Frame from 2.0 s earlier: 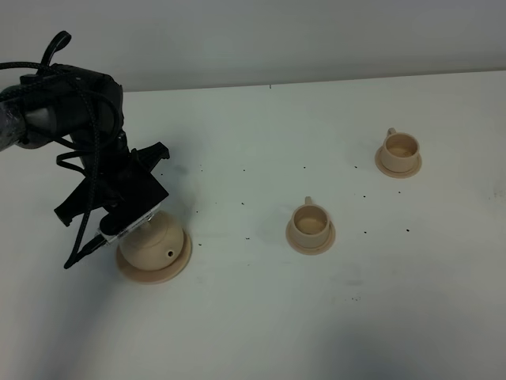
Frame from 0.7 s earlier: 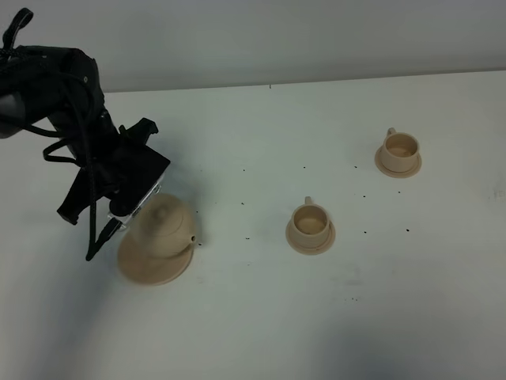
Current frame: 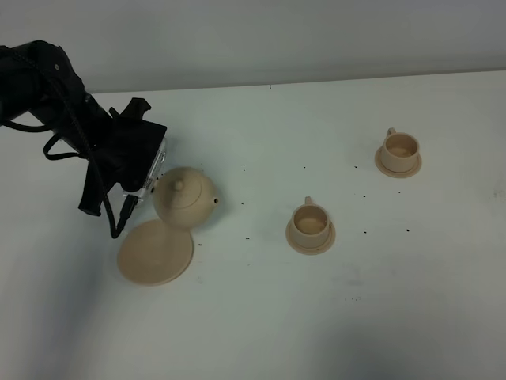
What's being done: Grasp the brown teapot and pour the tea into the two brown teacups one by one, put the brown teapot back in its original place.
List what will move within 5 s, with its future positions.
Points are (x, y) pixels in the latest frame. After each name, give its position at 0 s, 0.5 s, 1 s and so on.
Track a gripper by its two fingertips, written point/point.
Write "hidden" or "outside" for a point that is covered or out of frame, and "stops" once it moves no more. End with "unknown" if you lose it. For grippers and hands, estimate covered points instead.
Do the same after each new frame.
brown teapot: (185, 198) (193, 197) (187, 204) (193, 192) (228, 146) (279, 132) (310, 131) (327, 122) (336, 112) (340, 106) (342, 116)
black robot gripper: (148, 188)/(153, 183) (155, 193)/(159, 187) (149, 204)/(152, 197) (156, 197)/(158, 189) (190, 151)/(191, 143) (241, 134)/(243, 126) (274, 132)/(275, 124) (290, 127)/(292, 119) (299, 120)/(300, 112) (304, 117)/(304, 109) (306, 123)/(306, 115)

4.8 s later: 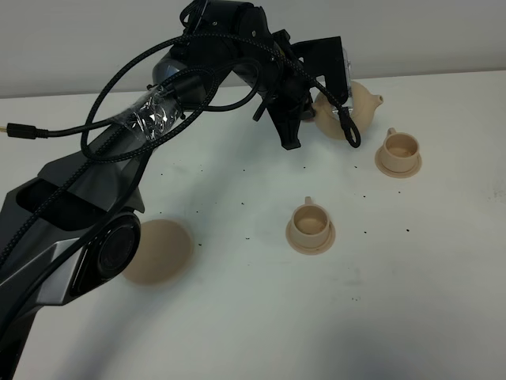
brown teapot: (345, 110) (335, 127) (336, 125) (342, 111) (353, 97) (358, 112) (358, 120) (357, 121) (352, 122) (355, 115) (360, 114)
black robot gripper: (309, 119)/(309, 111) (300, 132)/(301, 124) (300, 130)/(302, 122) (307, 114)/(308, 107) (318, 98)/(319, 91) (323, 109)/(324, 102) (323, 116)/(325, 109) (323, 116)/(324, 109) (318, 116)/(320, 109) (322, 107)/(324, 100) (328, 103)/(330, 96)

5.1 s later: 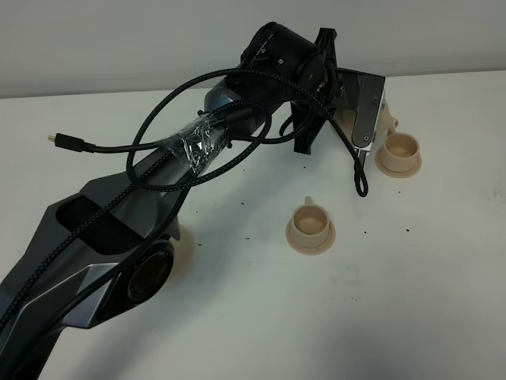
brown teapot: (361, 115) (360, 117) (364, 115) (364, 115) (368, 112) (363, 111) (365, 107) (368, 106) (364, 105) (367, 109) (366, 113)
black robot gripper: (329, 103)/(332, 96) (328, 103)/(332, 96) (333, 98)/(337, 92) (334, 97)/(338, 91) (339, 93)/(344, 87) (335, 92)/(340, 86) (338, 89)/(342, 82) (341, 88)/(345, 82) (337, 87)/(342, 81) (341, 88)/(346, 82) (341, 91)/(347, 85)

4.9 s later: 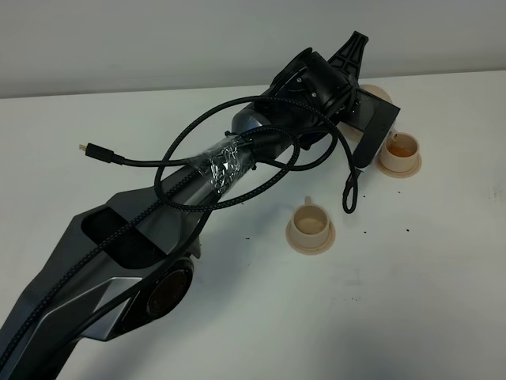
brown teapot: (365, 113) (367, 112) (369, 111) (370, 110) (371, 108) (374, 105) (376, 104) stops
black robot gripper: (341, 91)/(346, 85) (343, 90)/(349, 84) (345, 88)/(350, 83) (346, 87)/(352, 81) (347, 85)/(353, 80) (350, 82)/(356, 77) (353, 82)/(359, 76) (356, 82)/(361, 76) (354, 81)/(359, 75) (353, 81)/(359, 75) (359, 79)/(364, 74)

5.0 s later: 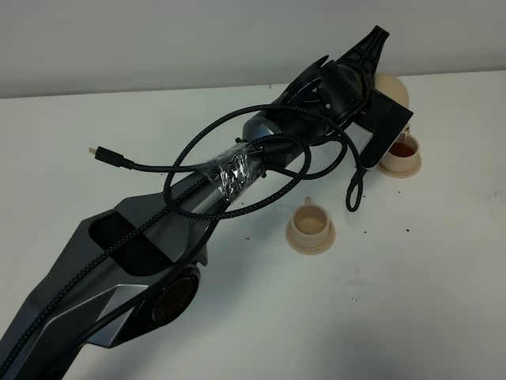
brown teapot: (380, 103) (380, 103) (380, 103) (380, 103) (380, 103) (381, 102) (381, 101) (380, 99) (378, 96) (378, 94) (368, 111)
black robot gripper: (359, 79)/(364, 74) (359, 79)/(364, 74) (359, 79)/(364, 74) (359, 79)/(364, 74) (359, 79)/(364, 74) (359, 79)/(364, 74) (358, 78)/(364, 74) (355, 78)/(361, 73) (348, 81)/(352, 74) (343, 87)/(346, 80) (334, 107)/(336, 100)

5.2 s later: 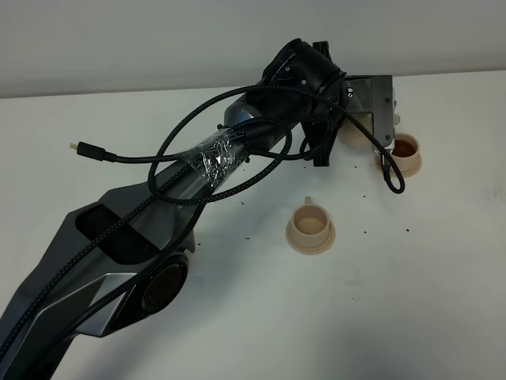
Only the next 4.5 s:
brown teapot: (364, 120) (340, 117) (339, 118) (344, 135) (325, 155) (305, 159) (284, 164) (273, 169) (269, 175) (265, 180)
black robot gripper: (330, 117)/(331, 110) (306, 119)/(307, 111) (305, 123)/(307, 115) (309, 139)/(311, 131) (291, 156)/(292, 148) (270, 159)/(272, 151) (249, 162)/(252, 154) (239, 166)/(241, 158) (235, 171)/(238, 163) (232, 175)/(234, 167)

